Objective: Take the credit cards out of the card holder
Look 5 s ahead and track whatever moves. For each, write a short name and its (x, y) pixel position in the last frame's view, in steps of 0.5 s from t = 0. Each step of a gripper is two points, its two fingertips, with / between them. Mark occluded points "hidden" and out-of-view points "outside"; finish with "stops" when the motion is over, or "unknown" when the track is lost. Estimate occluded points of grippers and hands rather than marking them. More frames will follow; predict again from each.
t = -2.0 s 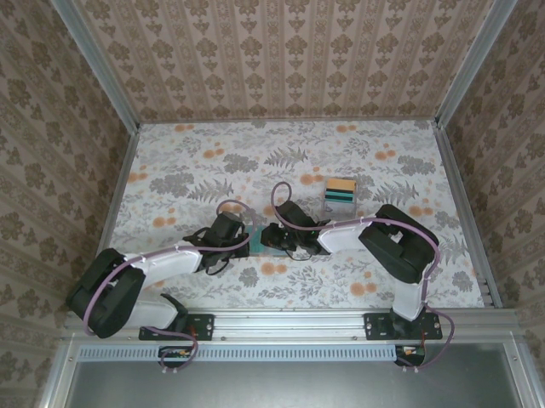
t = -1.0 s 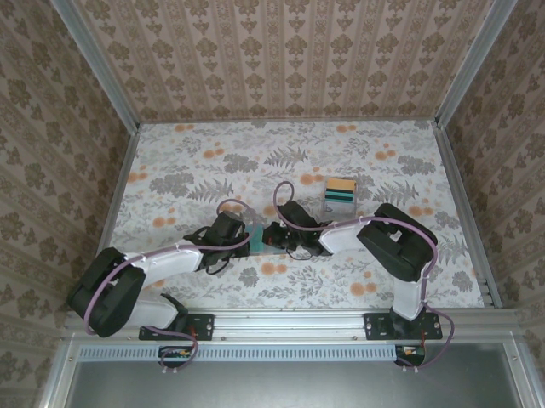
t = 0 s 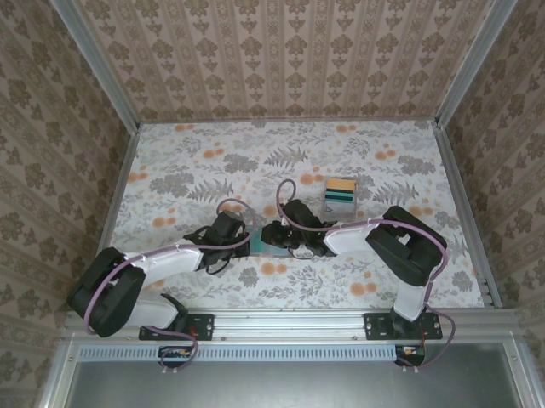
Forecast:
teal credit card: (257, 239) (257, 239) (257, 239) (257, 239) (258, 239) (259, 240) (260, 240) (262, 240) (262, 240) (263, 240) (278, 229)
robot's right gripper: (261, 236)/(264, 237) (262, 240)/(266, 241) (262, 241)/(266, 242) (262, 242)/(265, 242) (263, 241)/(263, 241) (267, 242)/(267, 242) (270, 242)/(270, 242) (270, 242)/(270, 242) (267, 241)/(271, 242) (268, 241)/(268, 241) (285, 241)/(285, 241)

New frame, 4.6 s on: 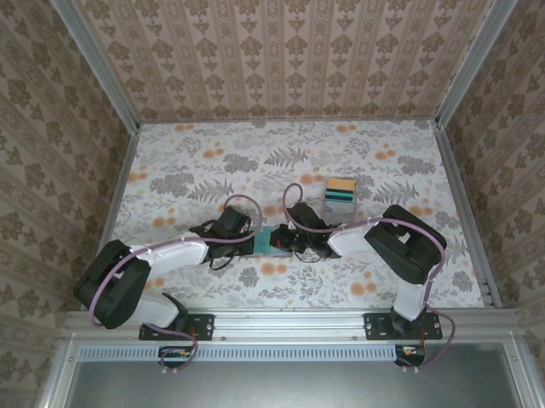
teal credit card: (263, 240) (281, 227) (299, 214) (318, 201) hidden hidden hidden hidden hidden hidden hidden
robot's left gripper: (249, 245)/(249, 245) (247, 245)/(247, 245) (237, 236)/(252, 236) (227, 235)/(254, 238) stops
robot's right gripper: (270, 241)/(271, 242) (288, 238)/(288, 239) (301, 216)/(302, 216) (322, 204)/(323, 204) (334, 194)/(334, 193) (338, 191)/(338, 190) (343, 197)/(343, 196) (342, 200)/(342, 199) (338, 198)/(340, 186) (335, 199)/(339, 183) (336, 208)/(339, 193)

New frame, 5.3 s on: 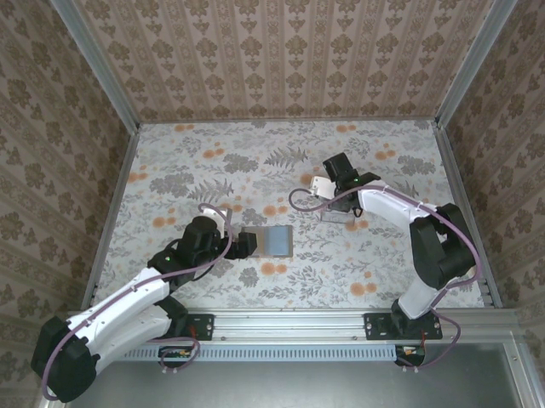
robot's left gripper: (227, 234)/(253, 237) (226, 234)/(252, 236) (226, 234)/(252, 236) (227, 238)/(249, 240) (237, 243)/(254, 244) (240, 247)/(258, 247) (241, 246)/(259, 247) (243, 248)/(260, 248) (249, 245)/(265, 246) (248, 242)/(270, 243) (244, 242)/(269, 243)
robot's right gripper: (338, 202)/(342, 187) (339, 191)/(344, 176) (340, 177)/(350, 162) (324, 182)/(337, 177) (306, 228)/(313, 228) (294, 247)/(299, 247) (290, 243)/(293, 243) (290, 244)/(293, 244) (288, 244)/(291, 244) (286, 244)/(292, 244) (287, 235)/(296, 235)

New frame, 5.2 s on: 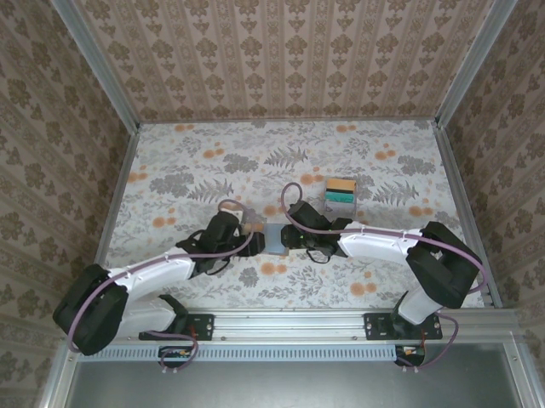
orange credit card: (255, 235) (254, 235) (254, 235) (254, 235) (254, 235) (254, 235) (257, 235) (258, 235) (257, 235) (257, 235) (276, 231)
robot's left gripper: (243, 240)/(261, 240) (241, 238)/(244, 238) stops
robot's right gripper: (285, 236)/(293, 236) (271, 237)/(276, 238) (263, 238)/(268, 239) (260, 239)/(265, 240) (260, 239)/(263, 240) (260, 239)/(261, 239) (263, 239)/(264, 239) (264, 239)/(266, 240) (260, 238)/(263, 239) (265, 239)/(266, 239) (282, 234)/(282, 234)

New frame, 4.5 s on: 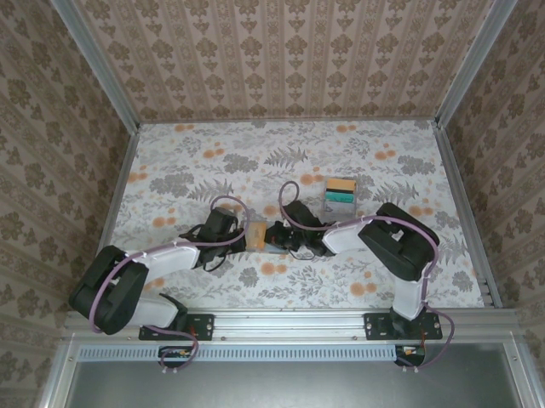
orange credit card: (257, 235) (276, 231) hidden hidden hidden hidden hidden hidden hidden hidden hidden
robot's left gripper: (241, 241)/(241, 241) (241, 241)/(241, 241) (237, 239)/(243, 238) (228, 234)/(251, 233) (225, 233)/(250, 233) (225, 233)/(249, 233) (224, 233)/(249, 233) (224, 233)/(249, 233) (224, 233)/(249, 233) (224, 234)/(249, 234) (225, 238)/(249, 237)
robot's right gripper: (265, 239)/(265, 239) (282, 234)/(282, 234) (292, 215)/(292, 215) (315, 198)/(316, 198) (334, 189)/(335, 188) (338, 189)/(338, 189) (343, 189)/(343, 188) (344, 191)/(344, 190) (341, 188)/(342, 183) (344, 172)/(348, 165) (323, 165)/(332, 158)

